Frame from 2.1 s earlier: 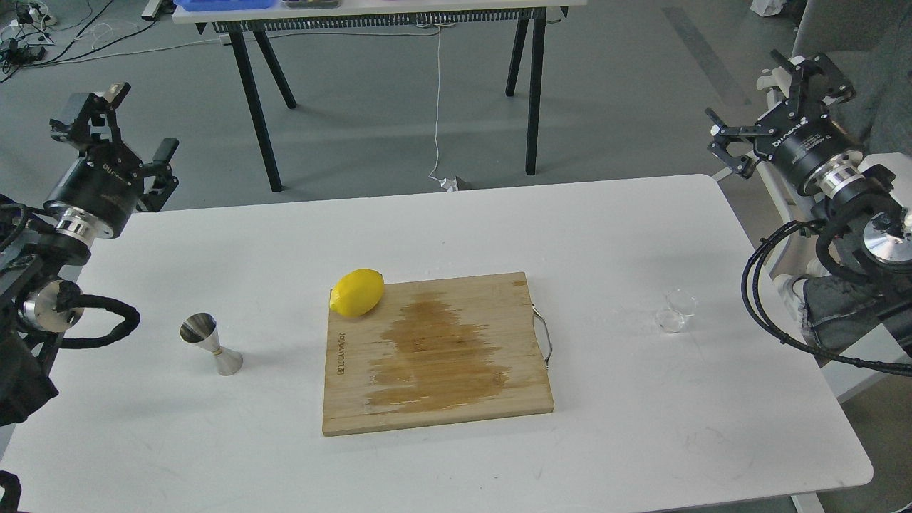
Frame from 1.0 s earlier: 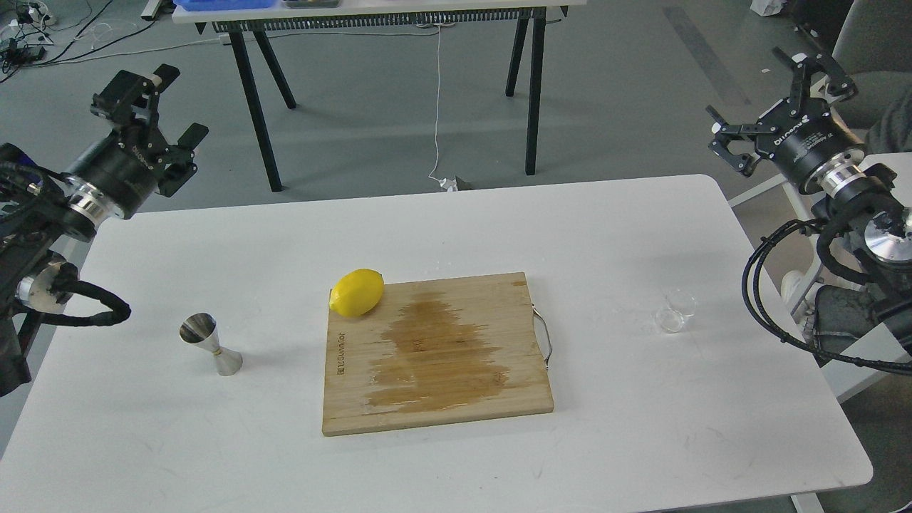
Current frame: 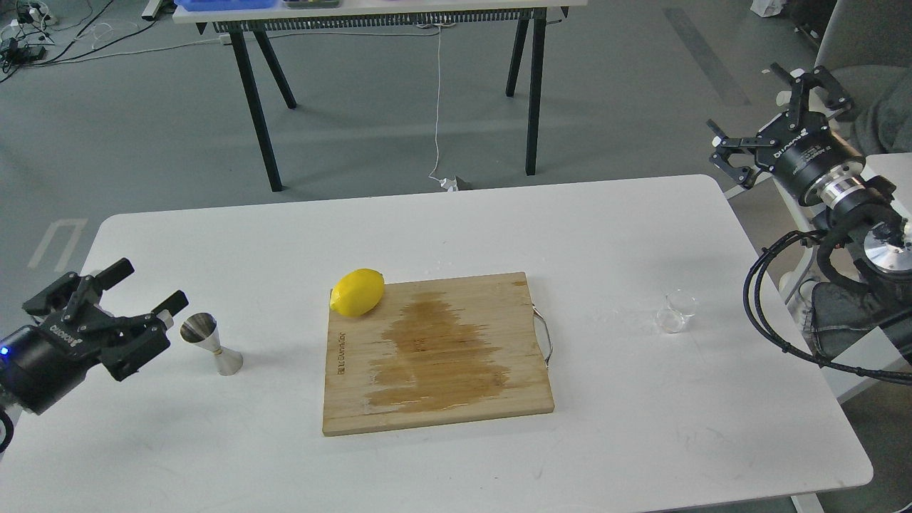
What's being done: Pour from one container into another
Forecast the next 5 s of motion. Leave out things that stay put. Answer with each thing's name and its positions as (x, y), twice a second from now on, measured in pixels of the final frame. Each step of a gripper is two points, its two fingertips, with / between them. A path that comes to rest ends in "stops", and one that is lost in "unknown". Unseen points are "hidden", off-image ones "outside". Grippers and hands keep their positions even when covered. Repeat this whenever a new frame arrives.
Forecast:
steel jigger: (212, 343) (212, 343) (212, 343) (212, 343) (212, 343) (210, 342) (234, 291) (298, 258) (359, 287) (419, 316) (432, 327)
robot's left gripper: (180, 285)/(126, 255) (225, 363)/(178, 342) (225, 365)/(177, 350) (240, 352)/(192, 340) (247, 340)/(207, 333) (227, 327)/(226, 327) (250, 292)/(250, 292) (391, 227)/(390, 227) (492, 312)/(491, 311) (452, 315)/(449, 313) (458, 320)/(443, 309)
robot's right gripper: (774, 60)/(714, 110) (774, 60)/(713, 110) (772, 125)/(718, 171) (792, 114)/(734, 161) (796, 110)/(737, 157) (797, 110)/(738, 157) (798, 111)/(738, 158) (810, 96)/(749, 144) (807, 87)/(747, 136) stops

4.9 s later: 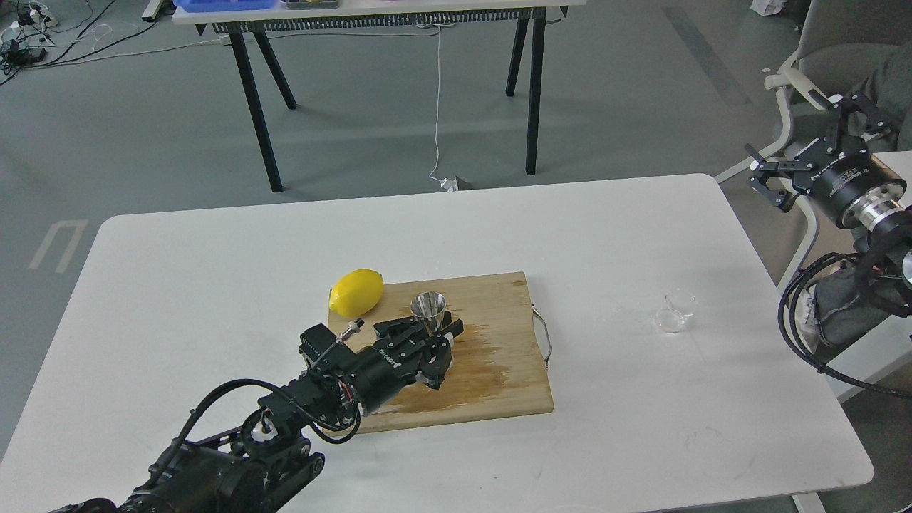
steel jigger: (432, 325) (435, 339) (439, 348) stops
robot's left gripper: (457, 319)/(443, 309) (462, 326)/(435, 306) (468, 337)/(429, 309) (466, 349)/(426, 321) (453, 358)/(413, 331) (427, 367)/(388, 341) (302, 286)/(259, 275) (185, 175)/(177, 217) (154, 179)/(150, 224) (173, 187)/(176, 233) (179, 209)/(181, 254)
robot's right gripper: (813, 86)/(751, 135) (812, 87)/(751, 136) (812, 90)/(752, 139) (814, 89)/(752, 138) (807, 92)/(747, 140) (806, 95)/(746, 143) (805, 96)/(745, 143) (795, 98)/(736, 145) (758, 104)/(705, 153) (888, 126)/(810, 139) (882, 270)/(813, 266)

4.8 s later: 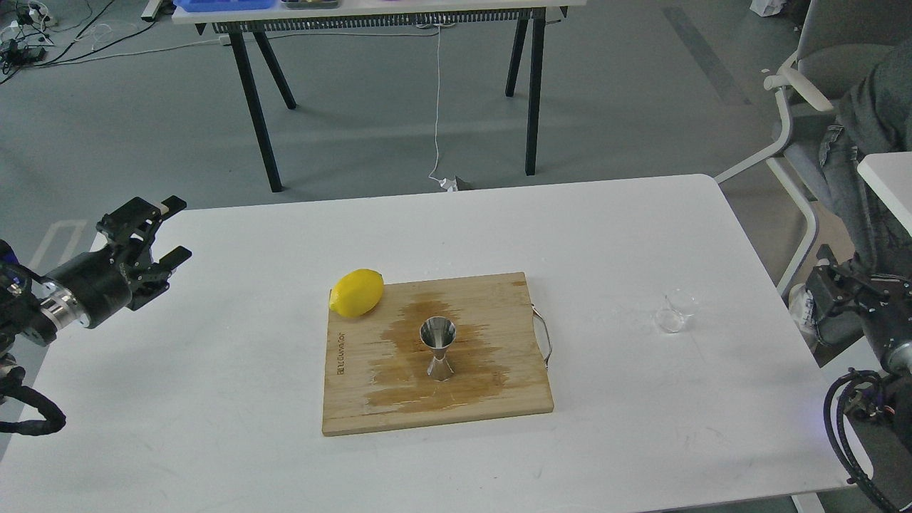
small clear glass beaker: (677, 312) (677, 312) (677, 312) (677, 312) (677, 312) (677, 312) (677, 312) (676, 311) (674, 307) (602, 194) (537, 161)
robot's left gripper: (178, 203)/(180, 248) (182, 217)/(184, 262) (189, 218)/(191, 263) (190, 220)/(192, 265) (191, 222)/(193, 267) (192, 225)/(193, 269) (192, 225)/(194, 270) (194, 226)/(196, 270) (196, 228)/(197, 273) (213, 230)/(215, 274) (223, 230)/(225, 274)
robot's right gripper: (908, 221)/(834, 217) (825, 321)/(764, 318) (748, 316)/(694, 326) (722, 305)/(671, 317) (701, 297)/(654, 309) (699, 297)/(655, 308) (695, 290)/(650, 301) (687, 293)/(657, 301) (678, 293)/(662, 298) (615, 163)/(601, 176) (473, 110)/(471, 131)

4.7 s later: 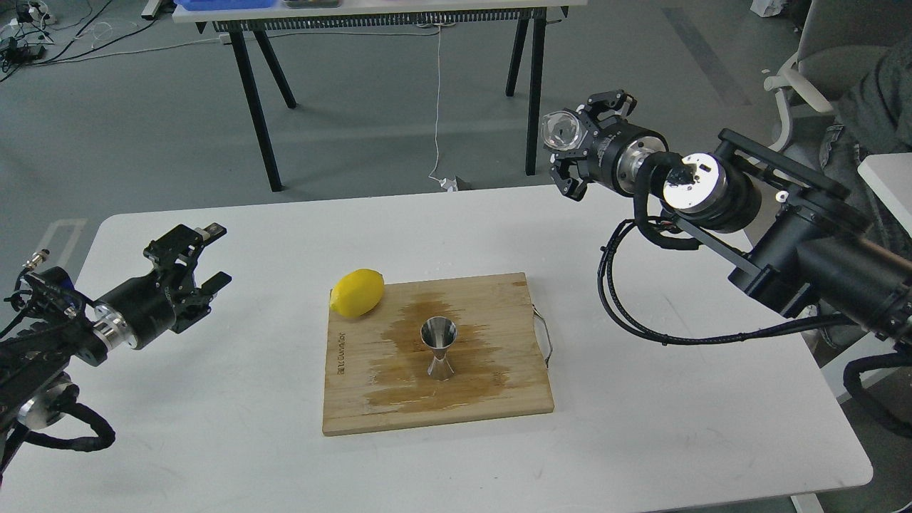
small clear glass beaker: (563, 133) (518, 183) (472, 234) (464, 260) (456, 274) (447, 289) (445, 287) (433, 284) (429, 286) (423, 286) (420, 287)
robot's left gripper: (220, 230)/(222, 274) (233, 231)/(235, 275) (233, 230)/(235, 275) (233, 228)/(236, 273) (233, 228)/(235, 272) (234, 230)/(237, 274) (240, 230)/(242, 275) stops
robot's right gripper: (546, 106)/(538, 125) (447, 144)/(448, 165) (455, 215)/(461, 232) (449, 244)/(460, 257) (437, 267)/(450, 276) (438, 282)/(451, 288) (436, 277)/(449, 280) (427, 279)/(440, 279) (426, 279)/(438, 278) (417, 278)/(429, 277) (419, 278)/(431, 276)

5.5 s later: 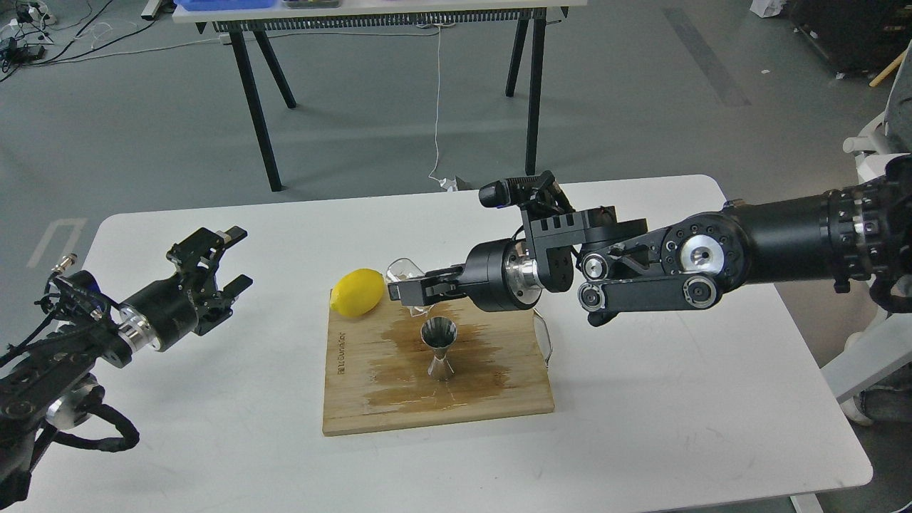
small clear glass beaker: (410, 288) (411, 292) (415, 291) (416, 291) (419, 294) (416, 262) (480, 181) (684, 122) (719, 249) (680, 298) (665, 305)
robot's right gripper: (408, 279)/(420, 277) (410, 285)/(421, 282) (414, 284)/(425, 281) (412, 283)/(422, 279) (419, 288)/(430, 283) (413, 265)/(424, 264) (443, 118)/(445, 134) (666, 91)/(652, 100) (723, 231)/(709, 233) (677, 286)/(664, 289) (668, 291)/(647, 296)

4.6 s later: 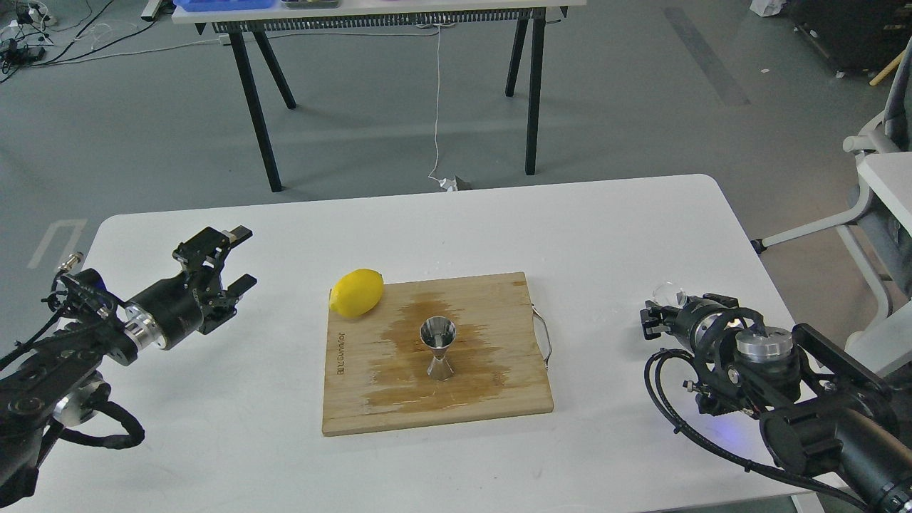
robot's right gripper: (669, 290)/(655, 293) (669, 290)/(644, 297) (680, 288)/(639, 297) (687, 289)/(637, 299) (691, 290)/(640, 300) (691, 290)/(640, 300) (690, 291)/(639, 301) (691, 291)/(639, 301) (691, 289)/(640, 299) (687, 288)/(642, 297) (667, 287)/(663, 288)

